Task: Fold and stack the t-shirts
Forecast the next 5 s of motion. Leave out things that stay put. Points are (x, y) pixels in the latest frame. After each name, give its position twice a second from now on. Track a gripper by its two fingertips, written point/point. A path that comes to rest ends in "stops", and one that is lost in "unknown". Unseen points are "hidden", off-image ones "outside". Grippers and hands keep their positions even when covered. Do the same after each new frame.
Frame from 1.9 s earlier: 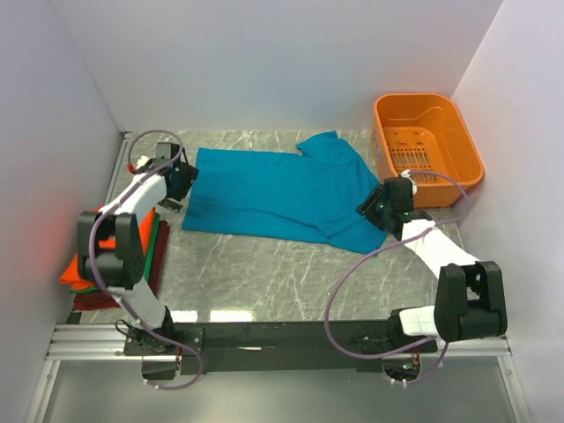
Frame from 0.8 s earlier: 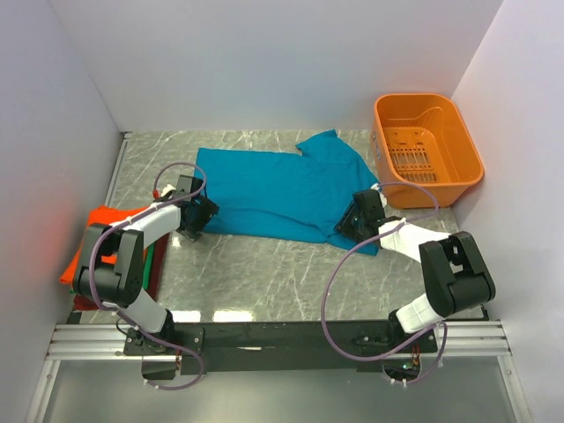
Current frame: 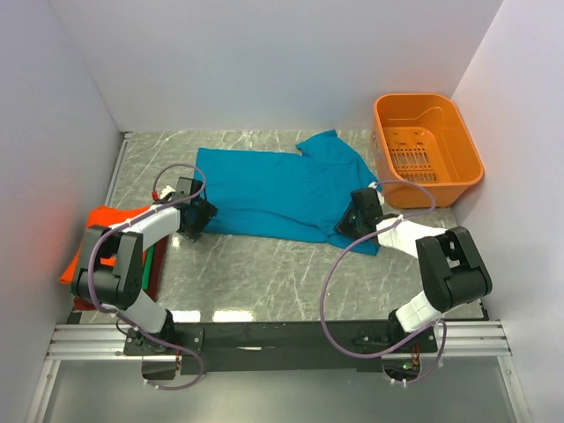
robot's left gripper: (200, 234)/(213, 216) (199, 235)/(212, 217) (198, 236)/(211, 219) (191, 238)/(204, 221) (182, 242)/(197, 220) (182, 238)/(189, 227) (184, 232)/(188, 225) (183, 231)/(189, 221) (183, 230)/(190, 220) (183, 229)/(189, 220) (187, 223)/(187, 223)
robot's right gripper: (335, 228)/(339, 230) (334, 210)/(334, 210) (331, 200)/(331, 200) (331, 197)/(339, 202) (348, 224)/(358, 230) (362, 237)/(370, 243) (365, 247)/(375, 256) (366, 249)/(376, 258) (368, 245)/(377, 253) (369, 245)/(377, 252) (372, 243)/(374, 245)

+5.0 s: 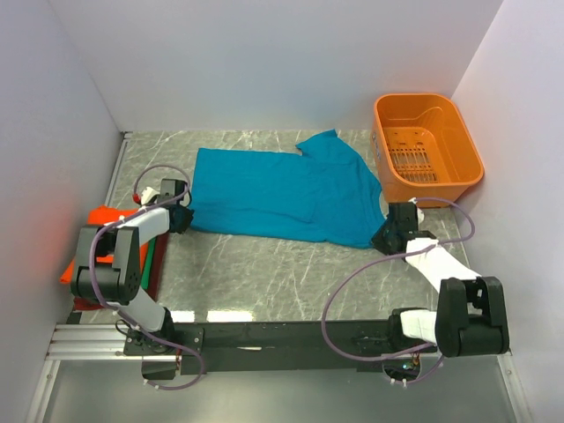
teal t-shirt: (290, 194) (286, 197) (285, 213) (285, 219) stops
robot's left gripper: (187, 223)/(187, 223) (181, 233)/(181, 233) (177, 254)/(177, 253) (175, 242)/(185, 228) (188, 224)/(198, 216) (192, 225)/(201, 217) (183, 230)/(189, 224) (184, 227)/(188, 222) (184, 231)/(188, 226) stops
robot's right gripper: (373, 243)/(374, 244) (378, 243)/(378, 243) (383, 251)/(385, 253) (361, 236)/(378, 249) (327, 208)/(334, 210) (309, 223)/(316, 223) (309, 224)/(315, 224) (309, 224)/(315, 224) (309, 224)/(315, 224) (310, 225)/(314, 225) (315, 226)/(315, 226)

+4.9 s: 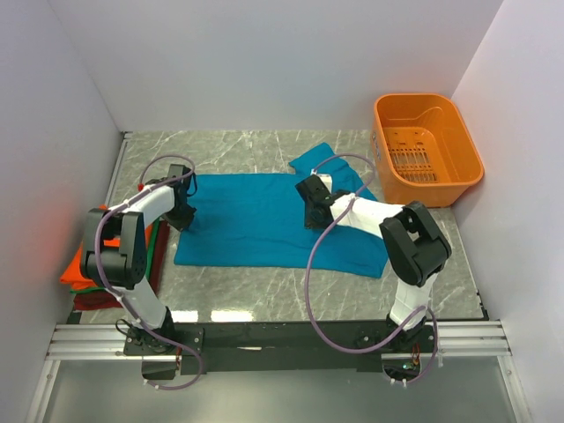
robot's left gripper: (186, 228)/(186, 228) (185, 226)/(185, 226) (183, 226)/(183, 226) (179, 226)/(179, 226) (181, 229)/(181, 229) (180, 231)/(188, 221) (191, 224)/(202, 213) (207, 231)/(219, 221) stops
robot's right gripper: (313, 226)/(313, 226) (320, 219)/(320, 219) (326, 214)/(326, 214) (330, 213)/(330, 213) (330, 213)/(330, 213) (321, 209)/(331, 211) (362, 211)/(369, 214) (359, 207)/(365, 209) (358, 224)/(364, 226) (361, 226)/(361, 226) (363, 224)/(363, 224)

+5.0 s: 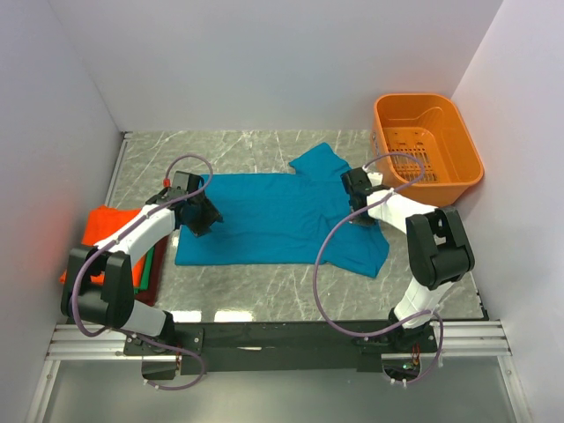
robot's right gripper: (363, 223)/(363, 223) (359, 225)/(363, 226) (360, 229)/(360, 229) (362, 228)/(362, 228) (364, 231)/(372, 235) (360, 231)/(365, 234) (363, 231)/(367, 234) (362, 229)/(364, 230) (362, 230)/(364, 232) (363, 232)/(363, 232) (362, 226)/(362, 226)

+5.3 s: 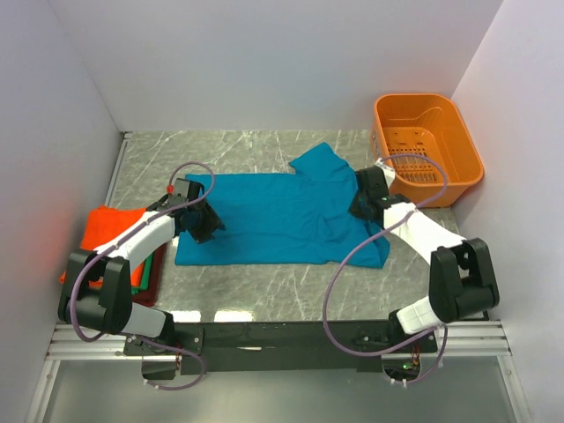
robot's left gripper: (214, 236)/(225, 228) (214, 237)/(225, 228) (214, 236)/(225, 228) (213, 236)/(224, 228) (213, 235)/(223, 226) (213, 235)/(223, 226) (213, 236)/(223, 227) (218, 239)/(229, 230) (227, 248)/(238, 240) stops
robot's right gripper: (356, 211)/(356, 211) (353, 213)/(353, 213) (342, 210)/(353, 212) (315, 205)/(327, 206) (319, 213)/(322, 213) (319, 210)/(319, 210) (305, 213)/(317, 213) (322, 211)/(336, 214) (349, 242)/(361, 247) (359, 235)/(371, 241) (361, 251)/(372, 259)

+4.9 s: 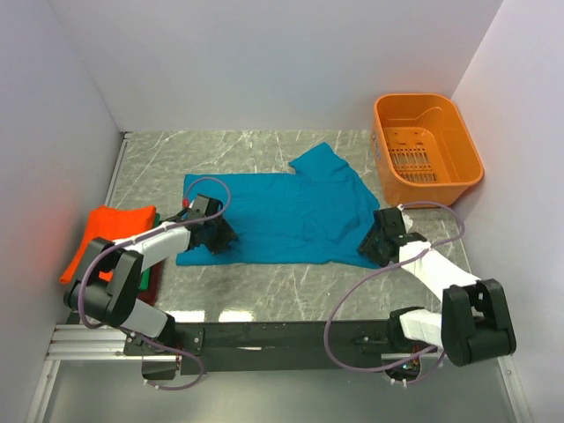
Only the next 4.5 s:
teal t-shirt: (285, 216) (281, 222) (278, 228) stops
robot's left gripper: (228, 247)/(238, 239) (222, 256)/(231, 247) (213, 270)/(222, 261) (203, 193)/(214, 179) (182, 185)/(190, 177) (173, 194)/(181, 186) (174, 193)/(178, 190) (176, 193)/(176, 193) (179, 193)/(179, 193) (181, 193)/(181, 193)
robot's right gripper: (360, 252)/(371, 259) (364, 249)/(373, 259) (370, 264)/(379, 275) (341, 181)/(351, 187) (319, 153)/(328, 155) (316, 156)/(325, 158) (314, 159)/(324, 160) (314, 158)/(326, 160) (313, 162)/(323, 165) (314, 166)/(315, 166)

